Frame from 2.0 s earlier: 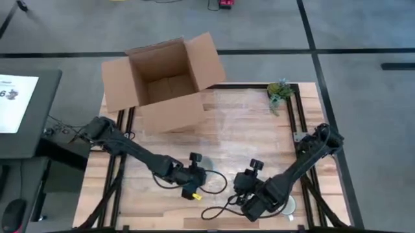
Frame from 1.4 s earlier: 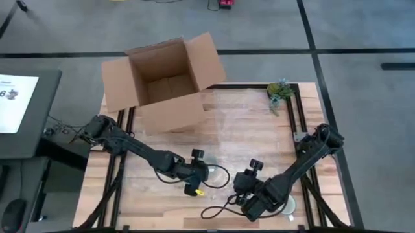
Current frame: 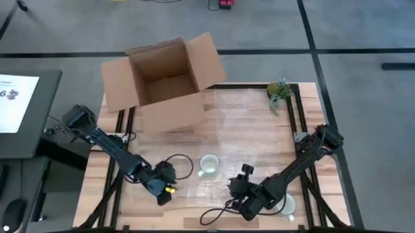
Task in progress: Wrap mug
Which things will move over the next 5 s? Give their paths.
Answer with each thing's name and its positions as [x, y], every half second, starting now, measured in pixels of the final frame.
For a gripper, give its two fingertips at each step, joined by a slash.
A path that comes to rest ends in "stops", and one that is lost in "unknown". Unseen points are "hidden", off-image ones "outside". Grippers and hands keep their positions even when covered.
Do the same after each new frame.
clear bubble wrap sheet: [209, 172] [209, 172] [209, 172] [210, 171] [216, 170] stops
left gripper: [174, 172]/[171, 177] [154, 161]/[150, 166] [154, 163]/[152, 166] [163, 168]/[161, 170] [190, 166]/[190, 168] [194, 170]/[194, 174] [175, 182]/[175, 189] [164, 190]/[164, 198] [163, 192]/[163, 200] [161, 194]/[162, 203] [161, 195]/[162, 204]
right gripper: [230, 179]/[227, 186] [228, 180]/[226, 187] [227, 180]/[225, 188] [226, 180]/[224, 187] [226, 180]/[223, 187] [223, 179]/[221, 186] [217, 177]/[217, 184] [214, 176]/[214, 183] [215, 174]/[214, 182] [216, 173]/[214, 181] [215, 172]/[212, 179]

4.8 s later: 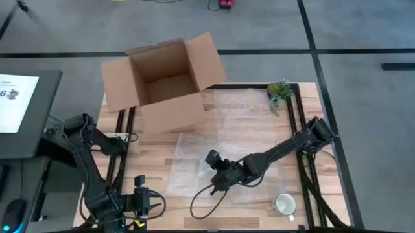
clear bubble wrap sheet: [217, 170] [217, 170] [220, 170] [228, 170] [232, 173] stops
right gripper: [217, 172]/[213, 181] [212, 171]/[209, 177] [219, 169]/[217, 172] [243, 165]/[244, 167] [254, 178]/[254, 180] [252, 185]/[252, 188] [243, 175]/[243, 184] [225, 165]/[228, 183] [233, 172]/[234, 188] [221, 162]/[221, 173] [216, 161]/[216, 170]

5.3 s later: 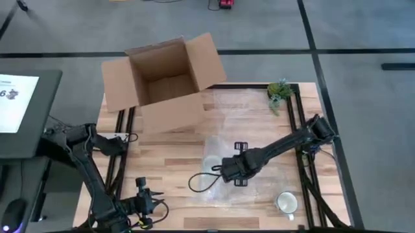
right gripper: [219, 161]/[219, 172] [225, 161]/[228, 174] [229, 160]/[230, 173] [211, 157]/[213, 172] [208, 155]/[210, 172] [209, 155]/[212, 173] [210, 157]/[213, 174] [210, 157]/[212, 173] [211, 158]/[213, 173] [212, 158]/[214, 174] [212, 154]/[214, 171]

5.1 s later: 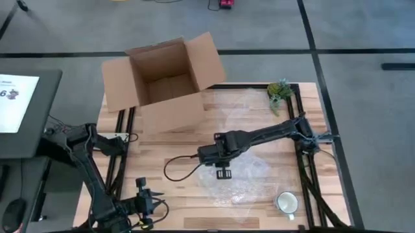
right gripper: [212, 153]/[214, 171] [211, 155]/[213, 172] [212, 151]/[214, 167] [211, 152]/[213, 168] [212, 150]/[214, 166] [212, 150]/[214, 166] [213, 150]/[215, 167] [214, 147]/[216, 163] [213, 149]/[215, 166] [213, 145]/[214, 160] [214, 146]/[216, 163]

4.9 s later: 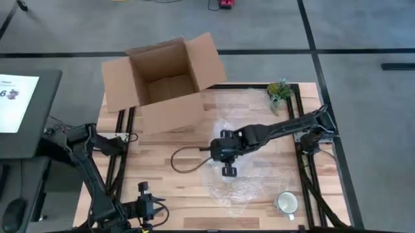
left gripper: [166, 199]/[165, 207] [166, 201]/[165, 208] [166, 201]/[165, 208] [166, 201]/[165, 208] [169, 201]/[170, 208] [213, 174]/[210, 178] [218, 168]/[216, 174] [216, 165]/[215, 171] [207, 166]/[205, 171] [201, 168]/[199, 172] [196, 170]/[195, 172]
right gripper: [215, 146]/[217, 163] [213, 146]/[213, 162] [213, 144]/[213, 160] [217, 155]/[219, 170] [252, 188]/[250, 199] [249, 181]/[246, 188] [238, 170]/[237, 181] [227, 162]/[227, 174] [219, 156]/[218, 169] [216, 149]/[216, 164] [213, 145]/[214, 161]

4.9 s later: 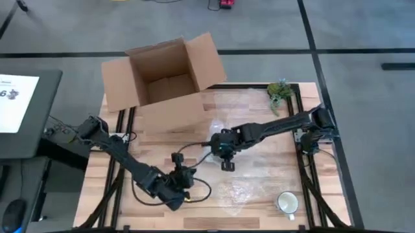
left gripper: [196, 170]/[195, 172] [196, 170]/[194, 173] [195, 171]/[194, 174] [195, 172]/[194, 175] [195, 173]/[193, 176] [195, 174]/[193, 176] [195, 174]/[193, 177] [195, 174]/[193, 177] [195, 174]/[193, 177] [194, 176]/[192, 178] [191, 181]/[190, 183]

